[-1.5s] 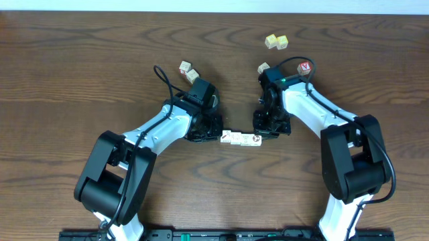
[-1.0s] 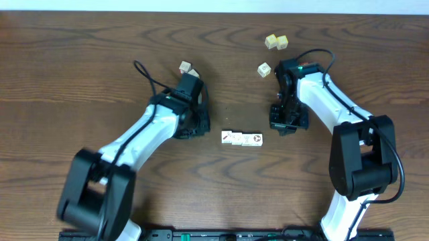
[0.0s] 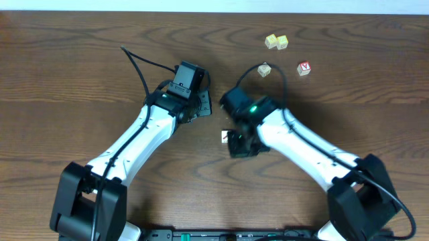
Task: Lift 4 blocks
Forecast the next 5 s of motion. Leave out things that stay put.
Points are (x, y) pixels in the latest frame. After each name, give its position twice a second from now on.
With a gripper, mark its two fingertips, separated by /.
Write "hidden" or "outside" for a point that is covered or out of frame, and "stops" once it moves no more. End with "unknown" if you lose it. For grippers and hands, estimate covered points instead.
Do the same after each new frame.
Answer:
robot's left gripper: (200, 103)/(200, 103) (159, 115)/(160, 114) (139, 123)/(140, 123) stops

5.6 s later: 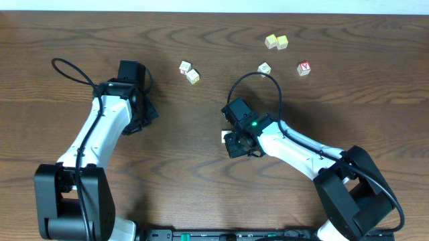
robot's left gripper: (139, 123)/(141, 123) (139, 123)/(141, 123) (139, 123)/(141, 123) (139, 123)/(141, 123) (140, 123)/(141, 122) (140, 122)/(141, 121) (140, 122)/(141, 121) (140, 122)/(141, 122) (167, 126)/(168, 126) (194, 135)/(195, 135) (207, 132)/(208, 132)
robot's right gripper: (237, 147)/(237, 147) (244, 150)/(244, 150) (262, 155)/(262, 155) (259, 149)/(259, 149) (258, 146)/(258, 146) (250, 151)/(250, 151) (247, 146)/(247, 146) (247, 147)/(247, 147) (289, 134)/(289, 134) (278, 140)/(278, 140) (268, 140)/(268, 140)

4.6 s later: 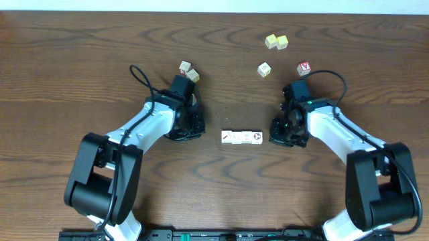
white block with hammer picture: (227, 137) (227, 137) (227, 137) (226, 137) (224, 137) (223, 137) (223, 139) (223, 138) (223, 136) (223, 132) (223, 130)
robot's left gripper: (198, 134)/(199, 134) (209, 132)/(210, 132) (214, 134)/(215, 134) (219, 137)/(220, 137) (218, 138)/(219, 138) (217, 139)/(218, 139) (216, 140)/(217, 140) (216, 139)/(217, 139) (216, 135)/(217, 135) (215, 133)/(216, 133) (216, 131)/(217, 131)
robot's right gripper: (276, 141)/(276, 141) (266, 139)/(266, 139) (264, 138)/(264, 138) (262, 138)/(262, 138) (260, 135)/(260, 135) (258, 134)/(258, 134) (258, 135)/(258, 135) (258, 137)/(258, 137) (259, 132)/(259, 132) stops

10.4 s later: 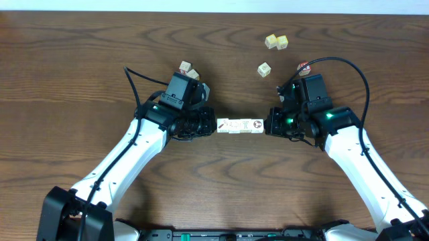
white block with hammer picture: (223, 126) (223, 126) (223, 126) (223, 126) (223, 126) (222, 126) (222, 125) (222, 125) (223, 129) (223, 134) (225, 135)
white block with faint outline picture: (235, 127) (235, 127) (235, 127) (235, 127) (235, 127) (234, 126) (234, 126) (233, 126) (234, 129) (233, 134) (235, 136)
white block with letter X: (246, 126) (246, 126) (246, 126) (246, 126) (246, 126) (246, 126) (245, 125) (245, 125) (245, 128) (244, 132) (245, 135)
white block with ball picture: (257, 126) (257, 126) (257, 126) (257, 126) (257, 126) (257, 126) (257, 125) (257, 125) (256, 127) (255, 131) (256, 136)
robot's left gripper: (216, 126)/(217, 126) (216, 126)/(217, 126) (216, 126)/(217, 126) (216, 126)/(217, 126) (216, 126)/(217, 126) (216, 126)/(217, 126) (214, 126)/(215, 126) (215, 126)/(216, 126) (216, 130)/(217, 130) (217, 135)/(218, 135) (218, 137)/(219, 137)
robot's right gripper: (263, 125)/(263, 125) (263, 125)/(263, 125) (263, 125)/(263, 125) (263, 125)/(263, 125) (263, 125)/(263, 125) (263, 125)/(263, 125) (261, 125)/(261, 125) (262, 125)/(262, 125) (262, 125)/(262, 125) (261, 129)/(261, 129) (261, 136)/(261, 136)

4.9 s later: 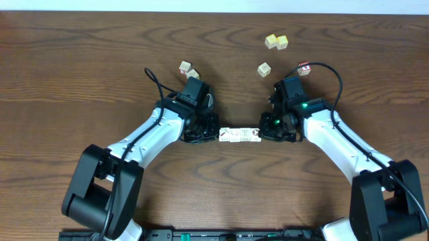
robot's left gripper: (218, 136)/(218, 136) (219, 139)/(219, 138) (219, 142)/(220, 142) (215, 143)/(216, 143) (188, 130)/(189, 129) (141, 113)/(167, 102) stops
robot's right gripper: (261, 134)/(261, 134) (261, 137)/(261, 137) (261, 137)/(261, 137) (267, 146)/(267, 146) (285, 135)/(298, 137) (304, 154)/(342, 164) (304, 155)/(342, 164) (326, 136)/(365, 144) (310, 138)/(346, 138) (307, 136)/(342, 134) (305, 138)/(341, 135)

